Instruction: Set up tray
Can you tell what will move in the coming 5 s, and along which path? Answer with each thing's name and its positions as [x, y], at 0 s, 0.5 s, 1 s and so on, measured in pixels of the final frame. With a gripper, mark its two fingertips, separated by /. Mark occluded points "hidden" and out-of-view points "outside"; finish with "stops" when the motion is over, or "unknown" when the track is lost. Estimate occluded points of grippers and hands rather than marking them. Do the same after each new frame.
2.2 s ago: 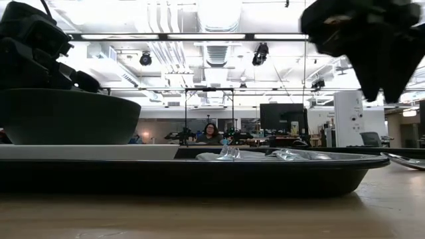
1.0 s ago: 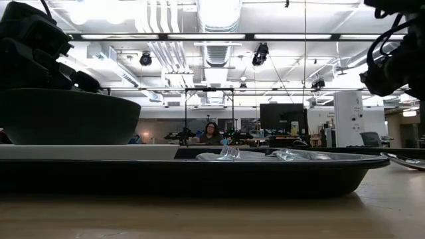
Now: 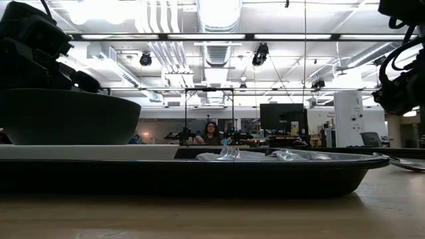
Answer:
metal spoon with teal handle: [409, 163] [406, 151] [392, 118] [334, 123] [260, 141] [259, 149] [259, 157] [258, 157] stops
robot's right gripper: outside outside outside [316, 128]/[321, 129] [258, 146]/[262, 147] [249, 166]/[254, 167] [252, 167]/[257, 168] [253, 167]/[257, 168] [244, 166]/[263, 169] [244, 159]/[260, 161] [244, 129]/[255, 130]

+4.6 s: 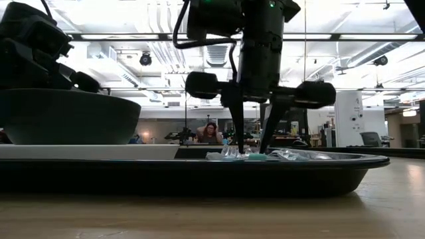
robot's right gripper: [244, 154]/[259, 156] [235, 121]/[245, 122] [183, 75]/[190, 77] [170, 76]/[174, 76] [217, 68]/[217, 70] [250, 54]/[249, 55] [278, 39]/[274, 40] [303, 38]/[300, 39] [317, 37]/[314, 37] [322, 49]/[319, 50] [321, 87]/[320, 86]

